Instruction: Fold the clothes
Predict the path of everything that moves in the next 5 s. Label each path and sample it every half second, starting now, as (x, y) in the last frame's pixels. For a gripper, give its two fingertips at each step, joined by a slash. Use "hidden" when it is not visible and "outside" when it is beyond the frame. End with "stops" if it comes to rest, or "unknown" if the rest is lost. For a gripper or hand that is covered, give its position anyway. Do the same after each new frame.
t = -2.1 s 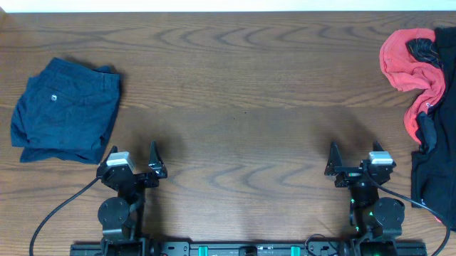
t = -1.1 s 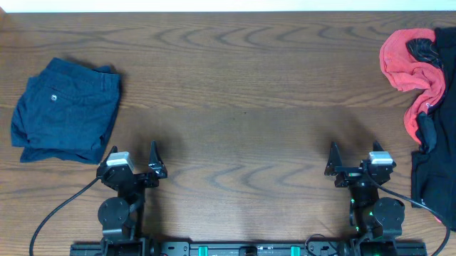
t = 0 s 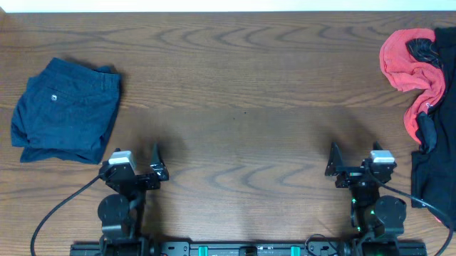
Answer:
black t-shirt: (439, 139) (439, 139) (439, 139) (439, 138) (439, 137) (432, 131) (397, 112) (353, 110) (348, 110) (345, 111) (344, 112)
red garment: (413, 73) (413, 73) (413, 73) (413, 73) (413, 73) (412, 72) (404, 70) (383, 73) stops
black jersey with printed logos: (442, 107) (442, 107) (442, 107) (442, 107) (442, 107) (441, 107) (439, 107) (433, 110) stops
robot's left gripper: (122, 149)/(158, 145) (119, 139)/(156, 133) (121, 138)/(158, 132) (121, 138)/(158, 132) (121, 138)/(158, 132) (121, 138)/(158, 132) (121, 138)/(158, 132) (121, 138)/(158, 131) (133, 132)/(167, 126) (198, 141)/(227, 138) (250, 149)/(276, 142)
robot's right gripper: (335, 142)/(374, 142) (348, 129)/(390, 134) (384, 127)/(418, 138) (420, 161)/(440, 176) (428, 159)/(432, 163) (439, 140)/(439, 140) (318, 100)/(318, 100) (238, 87)/(240, 85) (297, 85)/(317, 82) (367, 98)/(394, 103) (368, 101)/(395, 107)

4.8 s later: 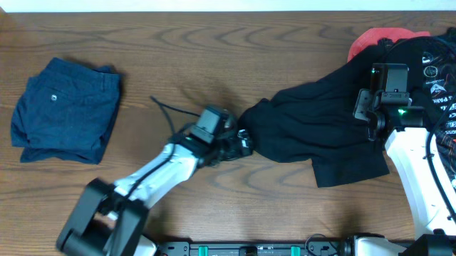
black t-shirt: (343, 112) (340, 111) (308, 103) (271, 91) (271, 91) (267, 93) (247, 104) (238, 109) (236, 110) (234, 111) (234, 115)
robot's left gripper: (228, 154)/(256, 146) (272, 141)/(277, 140) (208, 75)/(210, 74) (186, 128)/(210, 112) (224, 150)/(251, 136) (243, 139)/(244, 139) (174, 133)/(174, 133) (157, 166)/(182, 145) (189, 182)/(210, 167) (197, 176)/(205, 167) (194, 186)/(194, 186)
robot's right gripper: (368, 100)/(395, 106) (368, 105)/(395, 111) (368, 105)/(395, 111) (367, 105)/(395, 111) (366, 108)/(394, 113) (366, 108)/(394, 113) (366, 108)/(395, 114) (362, 112)/(393, 118) (357, 115)/(388, 120) (357, 116)/(388, 122) (350, 118)/(380, 124)

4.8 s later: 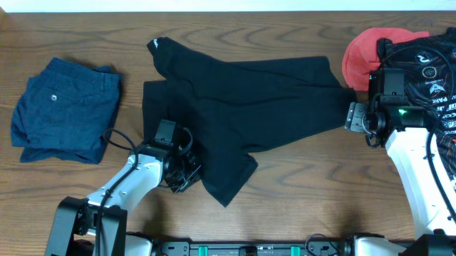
black t-shirt: (234, 111) (232, 120) (231, 122) (232, 127) (234, 133) (234, 133) (234, 133) (237, 134) (241, 134) (241, 122) (241, 114)
robot's left gripper: (201, 177)/(202, 177) (176, 182)/(177, 182) (171, 187)/(172, 186) (171, 192)/(171, 192) (172, 191)/(172, 191) (172, 191)/(173, 190) (173, 189)/(173, 189) (173, 196)/(174, 195) (176, 189)/(176, 189) (180, 159)/(180, 159) (172, 138)/(172, 138)
robot's right gripper: (356, 117)/(387, 123) (335, 135)/(363, 141) (330, 141)/(353, 149) (346, 162)/(346, 162) (347, 164)/(351, 166) (346, 165)/(363, 173) (342, 173)/(354, 182) (349, 178)/(349, 178) (364, 167)/(364, 167) (366, 149)/(366, 149) (364, 132)/(366, 133)

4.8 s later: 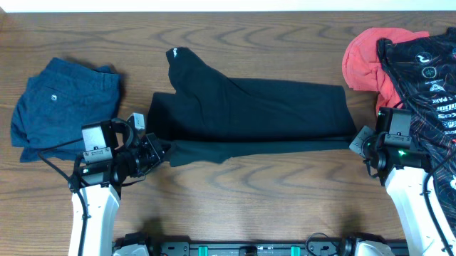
robot's left gripper: (173, 144)/(174, 144) (168, 128)/(168, 128) (167, 123)/(168, 123) (171, 112)/(173, 111) (180, 131)/(184, 128) (189, 133)/(193, 130) (212, 148)/(220, 147) (211, 153)/(225, 153) (209, 147)/(223, 148) (213, 147)/(223, 150) (215, 149)/(224, 151)
robot's right gripper: (366, 140)/(366, 140) (358, 132)/(359, 132) (350, 125)/(351, 126) (347, 121)/(350, 122) (346, 129)/(354, 133) (353, 113)/(360, 117) (348, 130)/(357, 134) (347, 135)/(356, 139) stops

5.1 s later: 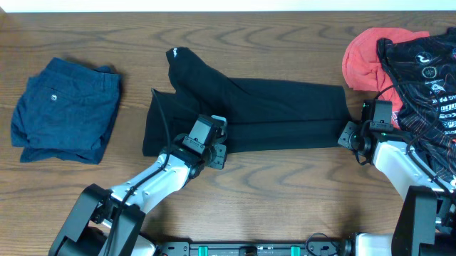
robot's left gripper: (218, 149)/(221, 150) (221, 125)/(222, 126) (209, 126)/(223, 129) (175, 141)/(191, 139) (189, 145)/(191, 144) (174, 129)/(175, 129) (169, 126)/(177, 124) (169, 128)/(177, 127) stops
robot's right gripper: (347, 135)/(356, 140) (347, 135)/(356, 140) (347, 136)/(356, 140) (347, 136)/(356, 141) (347, 137)/(356, 141) (347, 134)/(356, 138) (349, 123)/(358, 128) (353, 125)/(363, 130) (349, 123)/(355, 125) (355, 119)/(361, 122) (355, 123)/(362, 127)

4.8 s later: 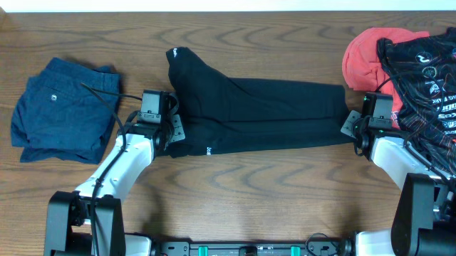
robot's left gripper: (169, 129)/(177, 127) (169, 129)/(177, 127) (169, 129)/(177, 127) (166, 95)/(174, 93) (166, 74)/(180, 71) (162, 52)/(178, 47) (176, 59)/(180, 57) (189, 40)/(189, 40) (191, 48)/(191, 48) (179, 44)/(179, 44) (178, 53)/(179, 53)
robot's right gripper: (356, 121)/(362, 124) (358, 122)/(358, 122) (352, 110)/(356, 112) (350, 96)/(356, 98) (332, 79)/(346, 84) (328, 88)/(347, 93) (328, 89)/(347, 94) (334, 87)/(353, 92) (337, 81)/(356, 86) (329, 80)/(346, 85) (333, 82)/(333, 82)

